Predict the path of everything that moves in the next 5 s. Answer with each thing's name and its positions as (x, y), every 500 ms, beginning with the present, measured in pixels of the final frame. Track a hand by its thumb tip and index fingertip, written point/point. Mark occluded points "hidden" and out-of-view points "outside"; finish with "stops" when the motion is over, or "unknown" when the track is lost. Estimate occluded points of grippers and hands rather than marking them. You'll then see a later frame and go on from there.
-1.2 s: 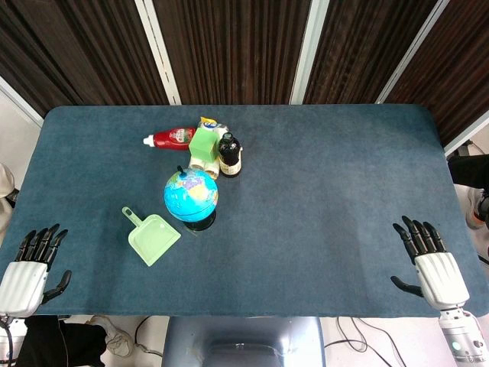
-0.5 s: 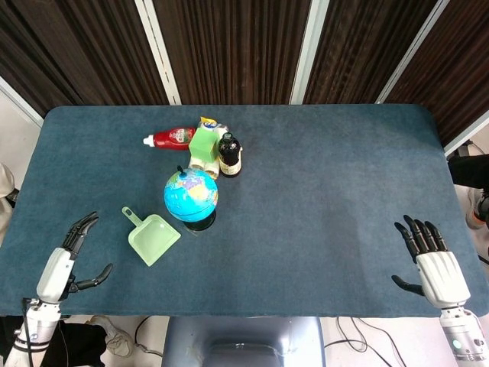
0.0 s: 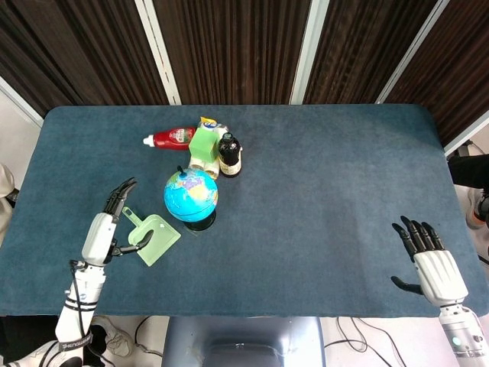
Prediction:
left robot hand: (152, 231)/(136, 183) (178, 220)/(166, 172) (184, 209)/(172, 163) (181, 204)/(167, 159) (174, 202)/(160, 158) (163, 196)/(150, 155) (146, 189)/(131, 151) (151, 215)/(139, 167) (181, 212)/(169, 167) (193, 207)/(180, 165) (191, 204)/(177, 163)

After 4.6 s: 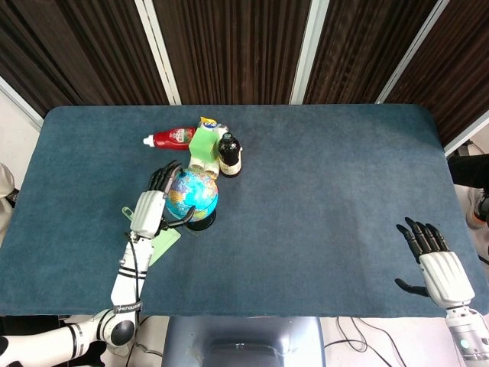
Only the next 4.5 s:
left robot hand: (194, 206)/(181, 164) (190, 204)/(176, 163) (186, 201)/(171, 161) (178, 199)/(162, 161) (174, 196)/(158, 159) (172, 195)/(157, 157) (165, 195)/(151, 159) (127, 237)/(119, 197) (92, 279)/(90, 237) (80, 296)/(83, 253)

